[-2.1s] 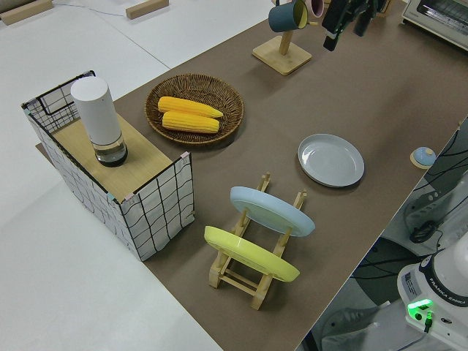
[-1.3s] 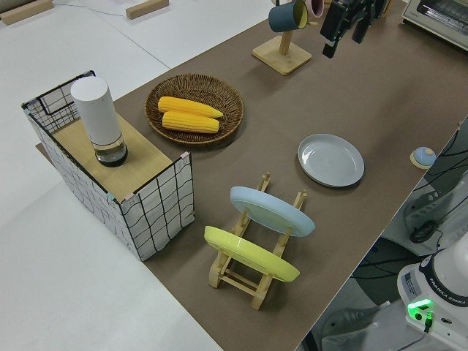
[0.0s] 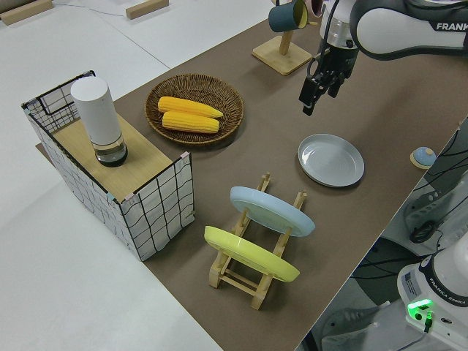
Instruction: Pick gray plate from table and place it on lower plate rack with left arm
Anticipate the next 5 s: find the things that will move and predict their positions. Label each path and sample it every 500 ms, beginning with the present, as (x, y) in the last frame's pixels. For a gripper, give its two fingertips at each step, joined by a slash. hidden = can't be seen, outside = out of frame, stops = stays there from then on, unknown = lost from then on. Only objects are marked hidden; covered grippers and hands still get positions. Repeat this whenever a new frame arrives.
gray plate: (331, 160) (331, 160) (331, 160) (331, 160) (331, 160) (331, 159) (328, 154) (326, 149) (326, 147) (331, 148) (341, 132)
black robot gripper: (307, 113)/(332, 96) (305, 127)/(330, 109) (303, 140)/(327, 122) (301, 151)/(324, 134) (299, 160)/(321, 143) (297, 168)/(318, 151) (298, 170)/(315, 154) (298, 171)/(313, 158) (300, 172)/(310, 162) (303, 171)/(308, 166) (310, 154)/(317, 150)

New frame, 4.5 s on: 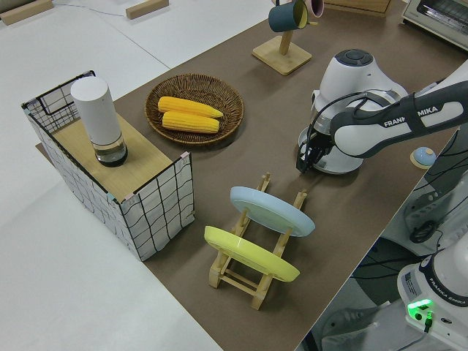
gray plate: (331, 149) (340, 133) (349, 117) (357, 102) (357, 91) (356, 80) (354, 75) (346, 83) (338, 92) (330, 104) (322, 118)
black robot gripper: (303, 172)/(308, 167) (310, 155)/(316, 151) (317, 138)/(324, 135) (323, 123)/(331, 119) (326, 110)/(334, 106) (329, 98)/(336, 93) (331, 89)/(337, 84) (328, 92)/(333, 87) (326, 94)/(330, 90) (323, 103)/(326, 100) (321, 114)/(323, 112)

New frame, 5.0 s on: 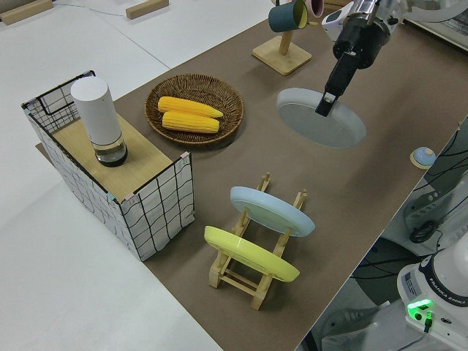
gray plate: (322, 118) (314, 130) (307, 142) (300, 154) (296, 161) (293, 167) (290, 172) (288, 176) stops
black robot gripper: (321, 114)/(323, 112) (315, 127)/(317, 125) (310, 139)/(311, 137) (304, 151)/(305, 150) (301, 158)/(302, 156) (298, 164)/(299, 163) (295, 170)/(297, 168) (293, 176)/(294, 173) (295, 175)/(290, 173) (298, 162)/(285, 166) (298, 138)/(284, 150)

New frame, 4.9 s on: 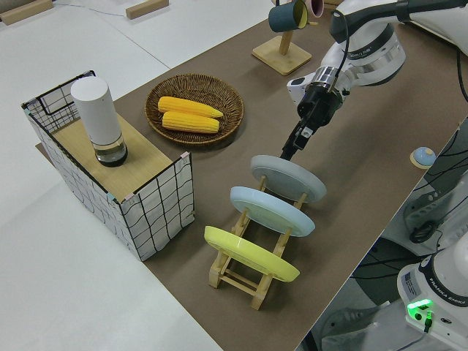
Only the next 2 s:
black robot gripper: (298, 148)/(283, 159) (298, 113)/(286, 125) (310, 88)/(301, 96) (324, 64)/(324, 64) (339, 39)/(349, 31)

